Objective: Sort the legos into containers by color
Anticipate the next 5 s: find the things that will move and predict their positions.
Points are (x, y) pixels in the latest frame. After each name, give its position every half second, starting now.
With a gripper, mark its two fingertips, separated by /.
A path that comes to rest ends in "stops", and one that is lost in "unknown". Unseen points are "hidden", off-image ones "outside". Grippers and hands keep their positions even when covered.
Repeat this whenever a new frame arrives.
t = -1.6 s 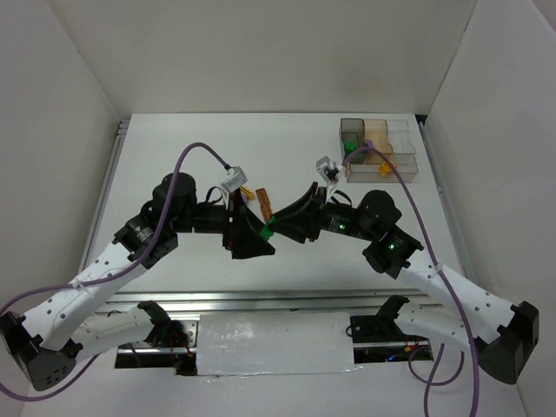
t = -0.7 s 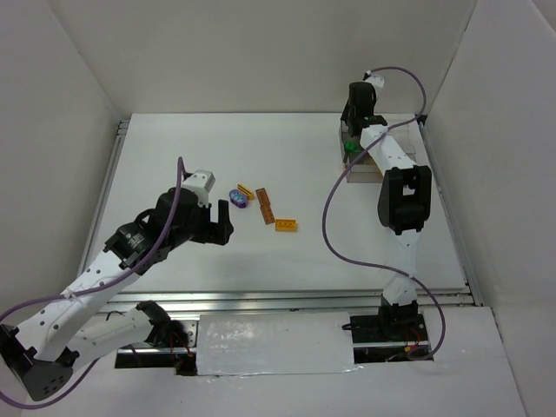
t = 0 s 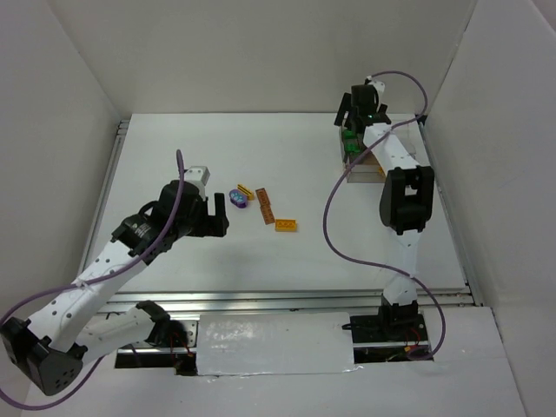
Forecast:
yellow rectangular lego brick: (286, 225) (286, 225) (286, 225) (286, 225) (286, 225) hidden hidden hidden hidden (361, 169) (361, 169)
robot's left gripper: (196, 220)/(226, 222) (208, 220)/(235, 213) (202, 213)/(231, 205) (185, 222)/(216, 223) (188, 227)/(219, 230) (190, 226)/(220, 230) (190, 226)/(220, 229) (190, 226)/(220, 229) (191, 226)/(221, 229) (173, 221)/(205, 220) (165, 221)/(196, 217)
robot's right gripper: (343, 120)/(367, 128) (326, 146)/(352, 149) (281, 217)/(309, 218) (275, 221)/(303, 221) (276, 228)/(299, 228) (285, 224)/(306, 224) (360, 149)/(380, 155) (367, 159)/(386, 163) (362, 160)/(385, 165) (321, 151)/(346, 153) (258, 182)/(273, 179)

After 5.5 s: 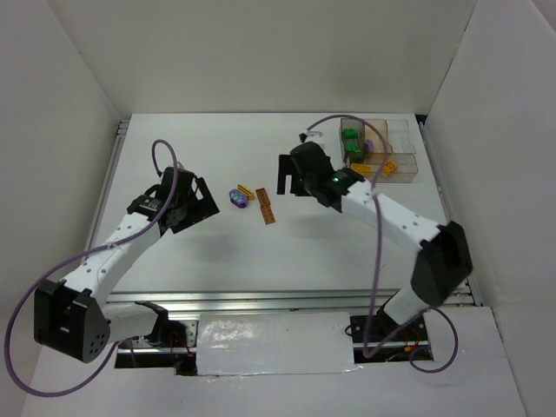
yellow lego with black stripes: (246, 192) (246, 192) (244, 196) (250, 198) (254, 203) (255, 207) (262, 205) (277, 212) (281, 223) (281, 233) (282, 244)
rounded purple lego with blue pattern: (238, 198) (238, 198) (236, 201) (239, 203) (242, 210) (243, 217) (251, 216) (266, 223) (270, 235) (269, 243) (269, 253)
robot's left gripper: (191, 223)/(217, 210) (223, 201)/(243, 184) (226, 207)/(245, 192) (219, 217)/(236, 204) (237, 208)/(255, 195) (240, 214)/(258, 202) (237, 215)/(261, 201) (244, 202)/(264, 212) (265, 222)/(271, 237) (267, 226)/(270, 236) (269, 239)/(271, 248)
robot's right gripper: (281, 185)/(309, 186) (300, 204)/(328, 207) (298, 211)/(325, 213) (283, 228)/(306, 225) (254, 230)/(273, 223) (246, 211)/(256, 209) (249, 217)/(258, 214) (275, 220)/(279, 215) (277, 234)/(278, 226) (276, 241)/(276, 225) (277, 245)/(276, 230)

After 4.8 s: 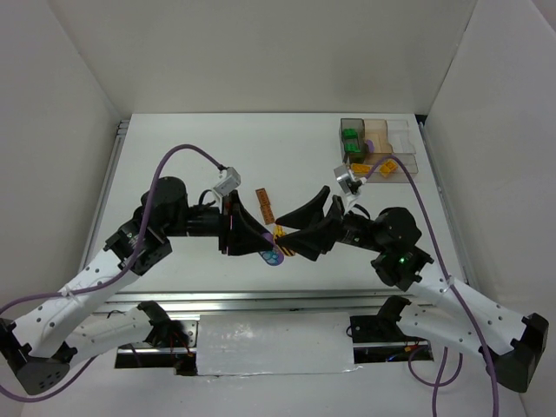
yellow lego with black stripes: (283, 241) (280, 246) (281, 242) (294, 230) hidden (390, 172) hidden (378, 166) stops
rounded purple lego with blue pattern: (270, 249) (268, 255) (266, 253) (264, 252) (249, 237) (233, 241) (232, 248) (235, 248) (243, 241) (263, 231) (267, 236)
robot's left gripper: (270, 235)/(272, 244) (269, 240)/(270, 250) (267, 240)/(268, 250) (265, 243)/(266, 254) (244, 223)/(252, 231) (224, 228)/(233, 235) (227, 237)/(236, 244) (229, 237)/(238, 244) (238, 222)/(246, 229) (258, 216)/(262, 223) (263, 223)/(266, 231)
robot's right gripper: (276, 239)/(276, 221) (278, 253)/(280, 228) (278, 250)/(278, 240) (296, 230)/(296, 222) (375, 152)/(383, 159) (396, 171)/(402, 179) (386, 159)/(391, 167) (378, 154)/(388, 170) (316, 153)/(330, 160) (281, 237)/(278, 220) (275, 251)/(268, 231)

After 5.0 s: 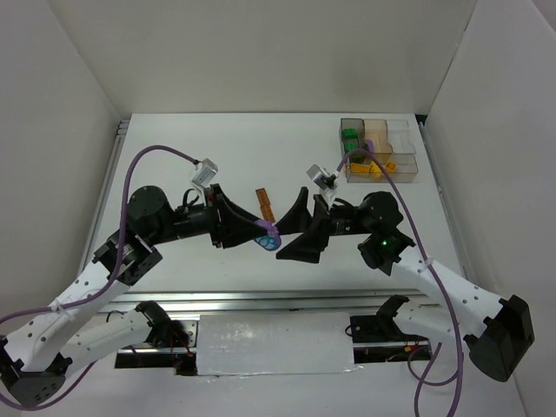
rounded purple lego with blue pattern: (268, 235) (266, 238) (265, 242) (318, 154) hidden hidden (372, 133) stops
robot's left gripper: (263, 222)/(266, 230) (263, 225)/(265, 233) (255, 206)/(267, 223) (206, 189)/(234, 191) (214, 217)/(242, 222) (223, 221)/(249, 227) (223, 221)/(249, 227) (233, 218)/(261, 215) (177, 209)/(206, 195) (148, 224)/(181, 217) (159, 221)/(192, 218)
robot's right gripper: (276, 253)/(269, 232) (265, 235)/(263, 227) (265, 237)/(263, 229) (319, 146)/(328, 147) (369, 121)/(378, 123) (380, 121)/(390, 121) (375, 122)/(393, 123) (344, 122)/(370, 129) (263, 200)/(289, 197) (256, 221)/(276, 216) (261, 218)/(274, 214)

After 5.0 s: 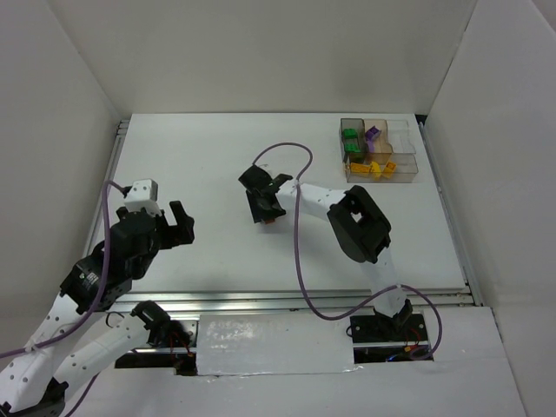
flat brown lego plate: (268, 215) (267, 217) (307, 157) hidden hidden hidden hidden (394, 149) stops
flat brown lego plate: hidden hidden (262, 197) (262, 197) (262, 197) (262, 197) (262, 197) (262, 197) (262, 197) (262, 197) (274, 193)
robot's left gripper: (159, 221)/(192, 218) (159, 220)/(192, 218) (158, 220)/(191, 218) (166, 221)/(198, 221) (170, 221)/(203, 222) (173, 221)/(205, 222) (171, 220)/(203, 221) (165, 220)/(197, 219) stops
robot's right gripper: (261, 219)/(275, 215) (262, 218)/(272, 215) (305, 155)/(314, 155) (383, 129)/(392, 128) (405, 130)/(414, 129) (392, 134)/(414, 132) (338, 103)/(364, 99) (238, 189)/(263, 183) (252, 203)/(274, 198) (258, 202)/(266, 200) (274, 191)/(283, 189)

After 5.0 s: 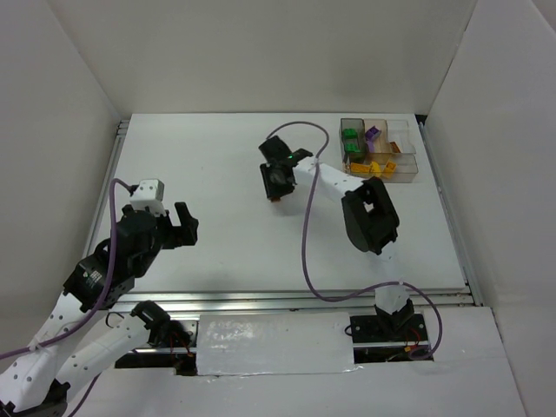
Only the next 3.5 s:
flat brown lego plate: (274, 193) hidden hidden hidden (397, 142) hidden (397, 142) (397, 142)
robot's left gripper: (164, 220)/(197, 219) (163, 220)/(195, 219) (164, 220)/(196, 220) (166, 221)/(198, 220) (167, 221)/(199, 221) (155, 214)/(186, 206) (128, 190)/(162, 177) (98, 222)/(134, 207)
robot's right gripper: (271, 196)/(280, 194) (370, 123)/(380, 123) (392, 139)/(401, 138) (400, 138)/(410, 138) (392, 132)/(413, 132) (354, 133)/(386, 139) (370, 194)/(401, 201) (402, 216)/(435, 222)

